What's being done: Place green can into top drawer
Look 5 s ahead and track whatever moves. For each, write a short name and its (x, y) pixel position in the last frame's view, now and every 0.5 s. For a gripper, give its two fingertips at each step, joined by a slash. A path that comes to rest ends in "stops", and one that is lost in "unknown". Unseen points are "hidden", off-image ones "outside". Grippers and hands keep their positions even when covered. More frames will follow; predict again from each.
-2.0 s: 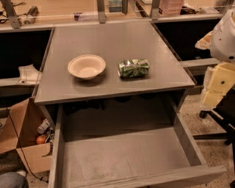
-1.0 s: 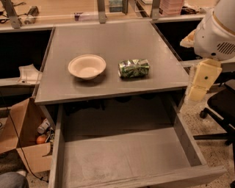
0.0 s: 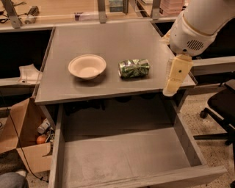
robot gripper with yellow fingers: (168, 94)/(160, 42) (154, 88)/(146, 42) (148, 84)/(141, 42) (146, 81)/(139, 42) (145, 81)/(138, 44) (142, 82)/(135, 47) (139, 84)/(132, 52) (136, 86)/(130, 54) (133, 86)/(128, 60) (132, 81)/(129, 65) (132, 78)/(130, 65)

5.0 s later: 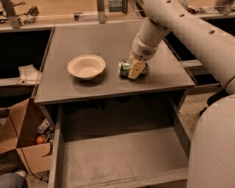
green can: (134, 68) (135, 66) (139, 59) (142, 64) (145, 68) (147, 73) (146, 75) (150, 86) (151, 95) (149, 99) (144, 108)
robot gripper with yellow fingers: (132, 78)/(130, 65) (133, 76)/(132, 63) (136, 70)/(135, 55) (138, 75)/(138, 59) (140, 80)/(141, 63) (141, 84)/(143, 67) (140, 87)/(142, 69) (143, 97)/(145, 79) (143, 106)/(145, 88) (141, 110)/(143, 92) (137, 119)/(140, 102)

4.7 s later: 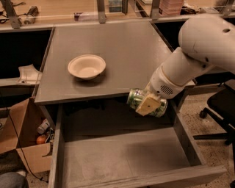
green can: (147, 103) (143, 111) (141, 117) (140, 123) (139, 128) (138, 132) (138, 139) (140, 141) (139, 145) (138, 150) (137, 151)
robot gripper with yellow fingers: (140, 114)/(142, 96) (135, 122)/(138, 105) (134, 127)/(137, 110) (133, 133)/(136, 117) (132, 138)/(135, 122) (132, 142)/(135, 126) (132, 148)/(135, 133) (132, 150)/(136, 135) (131, 154)/(135, 139) (130, 157)/(135, 144) (129, 158)/(134, 144)

